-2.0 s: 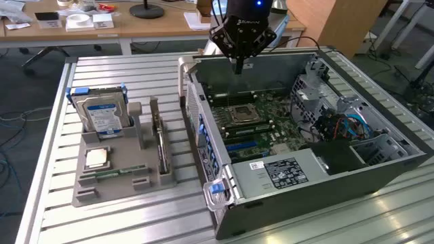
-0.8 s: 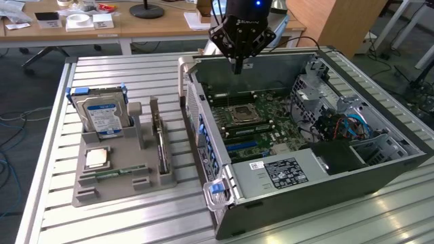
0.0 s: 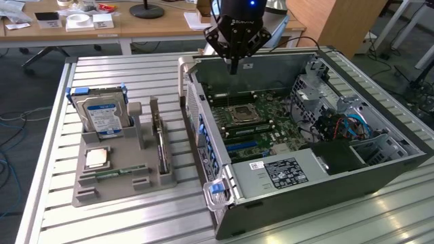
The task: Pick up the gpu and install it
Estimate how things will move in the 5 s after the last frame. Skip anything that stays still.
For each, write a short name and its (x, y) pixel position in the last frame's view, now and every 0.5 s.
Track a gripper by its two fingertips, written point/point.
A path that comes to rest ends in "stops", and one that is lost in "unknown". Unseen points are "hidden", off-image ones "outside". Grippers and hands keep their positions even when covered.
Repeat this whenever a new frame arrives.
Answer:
gripper: (231, 71)/(231, 71) (227, 72)/(227, 72) (223, 72)/(223, 72) (220, 72)/(220, 72) (216, 73)/(215, 73) (212, 73)/(212, 73) (209, 73)/(208, 73) (205, 74)/(204, 74) (201, 74)/(200, 74) (197, 74)/(196, 74) (193, 75)/(192, 75)

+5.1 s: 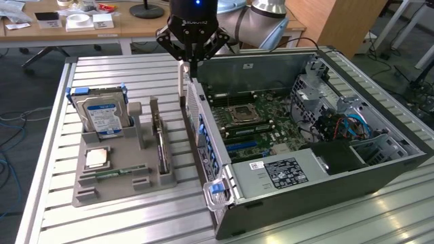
gripper: (192, 75)/(192, 75) (186, 75)/(186, 75) (182, 75)/(182, 75) (177, 76)/(177, 76) (171, 76)/(170, 76) (165, 77)/(165, 77) (161, 77)/(160, 77) (157, 77)/(157, 77) (155, 77)/(155, 77) stops

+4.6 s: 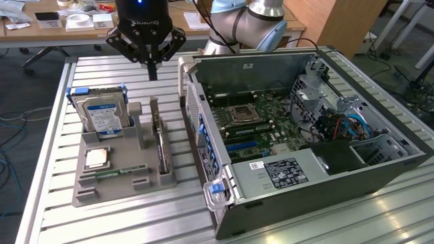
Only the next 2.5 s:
gripper: (153, 78)/(153, 78) (153, 78)/(153, 78) (153, 79)/(153, 79) (153, 82)/(153, 82) (153, 85)/(153, 85) (153, 88)/(153, 88)

